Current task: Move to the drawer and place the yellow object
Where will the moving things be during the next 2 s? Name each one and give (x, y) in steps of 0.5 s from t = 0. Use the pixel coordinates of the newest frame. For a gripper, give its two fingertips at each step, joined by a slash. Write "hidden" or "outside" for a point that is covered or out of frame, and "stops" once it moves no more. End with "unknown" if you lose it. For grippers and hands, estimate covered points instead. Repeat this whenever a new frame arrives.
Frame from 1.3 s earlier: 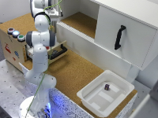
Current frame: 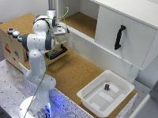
gripper: (55, 40)/(52, 40) (56, 38)/(51, 39) (57, 37)/(49, 38) (57, 37)/(49, 38) (54, 30)/(45, 32)

